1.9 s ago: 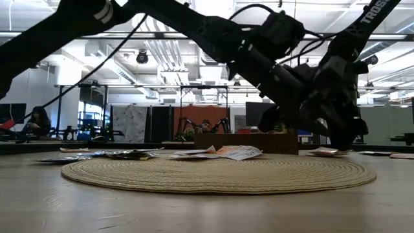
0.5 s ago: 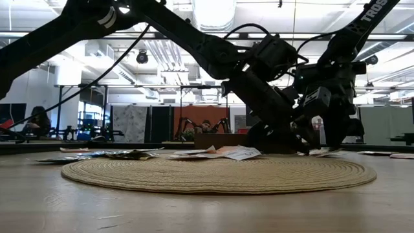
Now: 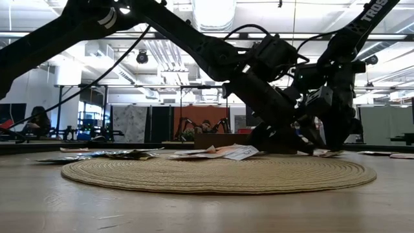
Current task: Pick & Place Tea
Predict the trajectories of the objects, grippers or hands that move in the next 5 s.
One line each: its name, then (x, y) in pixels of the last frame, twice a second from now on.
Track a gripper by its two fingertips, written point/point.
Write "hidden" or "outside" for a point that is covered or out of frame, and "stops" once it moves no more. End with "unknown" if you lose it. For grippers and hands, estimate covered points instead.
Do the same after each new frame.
robot's left gripper: (311, 153)/(322, 148) (312, 153)/(323, 148) (314, 151)/(324, 146) (313, 150)/(324, 145) (314, 148)/(325, 143) (314, 112)/(324, 106) (307, 141)/(317, 136) (302, 147)/(312, 142) (301, 151)/(311, 146) (304, 139)/(314, 133) (312, 140)/(322, 135)
robot's right gripper: (330, 149)/(333, 152) (329, 150)/(333, 153) (332, 154)/(336, 158) (323, 146)/(325, 149) (321, 136)/(321, 136) (313, 106)/(313, 106) (332, 134)/(333, 136) (325, 141)/(329, 147) (324, 146)/(328, 153) (325, 147)/(327, 150) (324, 144)/(327, 149)

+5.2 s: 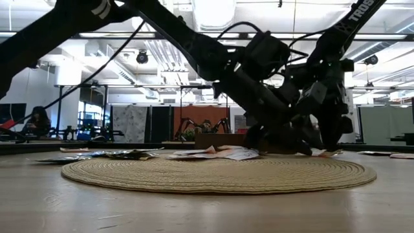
orange tea packet: (322, 153) (321, 153) (320, 153) (320, 154) (311, 146) (294, 123) (281, 117) (270, 114) (265, 116) (273, 123) (276, 130)
robot's left gripper: (309, 151)/(319, 146) (307, 156)/(318, 151) (306, 154)/(316, 150) (306, 155)/(316, 150) (306, 152)/(316, 148) (299, 114)/(309, 108) (265, 69)/(275, 64) (218, 69)/(226, 63) (211, 70)/(219, 64) stops
robot's right gripper: (326, 144)/(330, 150) (324, 146)/(327, 151) (322, 149)/(324, 152) (324, 153)/(325, 154) (316, 143)/(316, 143) (301, 109)/(301, 109) (278, 105)/(278, 105) (269, 103)/(269, 103) (258, 105)/(258, 105) (274, 113)/(274, 113) (274, 120)/(274, 120)

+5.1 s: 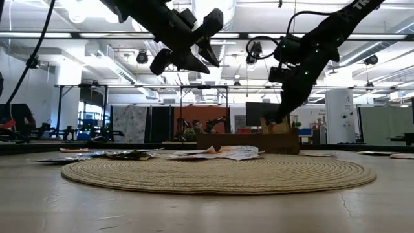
orange tea packet: (276, 131) (278, 132) (284, 135) (285, 138) stops
wooden tea box: (248, 144) (250, 144) (257, 144) stops
robot's left gripper: (210, 71)/(218, 65) (210, 71)/(218, 65) (209, 71)/(218, 66) (209, 72)/(217, 66) (212, 72)/(220, 67) (224, 84)/(231, 77) (222, 85)/(230, 79) (221, 89)/(228, 84) (220, 92)/(226, 88) (220, 92)/(226, 87) (226, 85)/(233, 77)
robot's right gripper: (276, 121)/(276, 121) (277, 122)/(277, 122) (283, 122)/(283, 122) (291, 121)/(290, 121) (321, 115)/(323, 117) (352, 128)/(357, 128) (373, 151)/(378, 149) (373, 152)/(380, 149) (374, 157)/(377, 155) (361, 159)/(363, 159) (371, 159)/(371, 160)

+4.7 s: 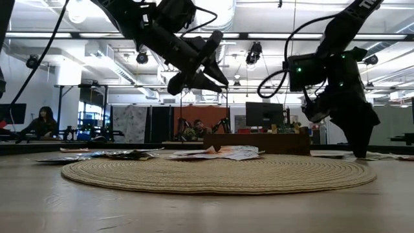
yellow-green tea packet: (370, 156) (378, 160) (392, 164) stops
robot's left gripper: (221, 89)/(227, 83) (230, 80)/(237, 71) (228, 66)/(237, 55) (223, 49)/(232, 35) (227, 46)/(236, 29) (222, 44)/(232, 24) (221, 46)/(231, 27) (212, 50)/(220, 36) (221, 58)/(230, 45) (227, 57)/(235, 44) (226, 59)/(234, 47)
robot's right gripper: (362, 159)/(364, 160) (374, 158)/(374, 160) outside/(409, 157) (357, 102)/(354, 105) (360, 104)/(358, 108) (391, 127)/(389, 132) (325, 67)/(323, 73) (334, 55)/(330, 60) (301, 72)/(302, 75) (309, 81)/(310, 84) (309, 74)/(310, 78)

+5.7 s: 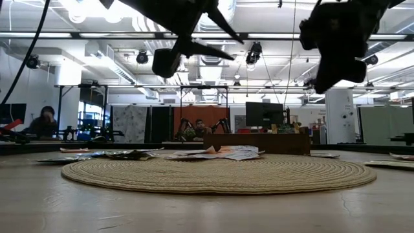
yellow-green tea packet: (393, 164) (393, 164) (393, 164) (393, 164) (390, 164) (383, 164) (390, 165) stops
round woven placemat: (219, 173) (219, 173) (219, 173) (219, 173) (217, 173) (203, 174) stops
pile of dark foil tea packets: (103, 155) (103, 155) (103, 155) (103, 155) (103, 155) (94, 155) stops
robot's left gripper: (234, 56)/(242, 42) (242, 47)/(250, 33) (248, 58)/(257, 44) (250, 85)/(261, 71) (245, 93)/(256, 81) (291, 110)/(303, 102) (313, 136)/(327, 129) (315, 138)/(329, 131) (314, 138)/(327, 130) (313, 138)/(327, 131) (330, 160)/(345, 152)
robot's right gripper: (318, 91)/(319, 94) (378, 111)/(379, 113) outside outside (410, 162)/(408, 163) (375, 161)/(375, 162) (389, 131)/(388, 134) outside outside outside outside

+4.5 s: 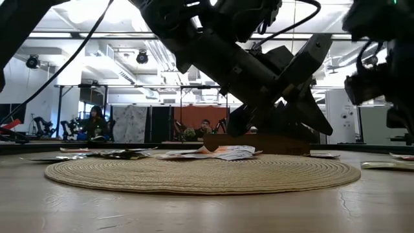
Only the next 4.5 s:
yellow-green tea packet: (391, 166) (390, 166) (390, 166) (389, 165) (382, 165) (367, 165) (364, 164) (359, 159) (353, 155) (347, 153)
round woven placemat: (203, 174) (206, 175) (206, 175) (204, 176) (198, 180) (191, 180) stops
pile of dark foil tea packets: (94, 155) (94, 155) (94, 155) (94, 155) (90, 156) (86, 156) stops
robot's left gripper: (313, 138)/(327, 131) (330, 160)/(345, 152) (328, 159)/(344, 152) (330, 159)/(345, 150) (340, 152)/(354, 136) (318, 154)/(332, 142) (309, 155)/(325, 143) (319, 158)/(334, 145) (325, 152)/(331, 148) (315, 121)/(315, 121)
robot's right gripper: outside outside outside outside (408, 174)/(408, 176) (399, 173)/(399, 176) (397, 172)/(398, 175) (384, 167)/(385, 171) (382, 166)/(383, 169) (375, 105)/(375, 111)

